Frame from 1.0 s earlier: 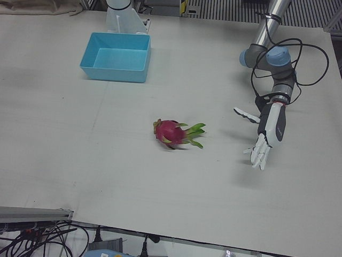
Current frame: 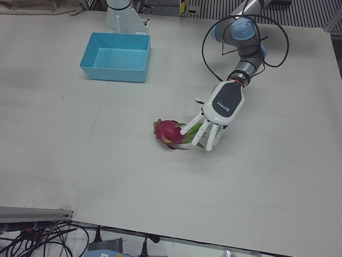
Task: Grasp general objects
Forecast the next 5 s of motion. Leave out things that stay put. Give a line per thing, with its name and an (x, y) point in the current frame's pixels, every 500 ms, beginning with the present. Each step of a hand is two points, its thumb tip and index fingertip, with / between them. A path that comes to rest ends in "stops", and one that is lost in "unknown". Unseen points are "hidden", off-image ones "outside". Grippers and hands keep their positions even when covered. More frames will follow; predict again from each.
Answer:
pink dragon fruit: (175, 133) (175, 133) (175, 133) (172, 133) (169, 132) (166, 128) (163, 125) (163, 123) (155, 106) (141, 82) (128, 58)
white five-fingered robot hand: (195, 100)/(181, 133) (183, 100)/(168, 133) (172, 101)/(156, 133) (166, 105)/(152, 136) (159, 109)/(148, 138) (157, 111)/(148, 137) (155, 112)/(149, 136) (155, 112)/(152, 136) (146, 95)/(141, 119) (132, 70)/(126, 93) (119, 45)/(110, 67)

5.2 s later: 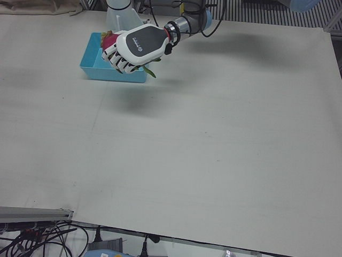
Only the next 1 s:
pink dragon fruit: (123, 49) (117, 36) (113, 28)
white five-fingered robot hand: (114, 35)/(104, 58) (110, 22)/(97, 42) (107, 13)/(92, 32)

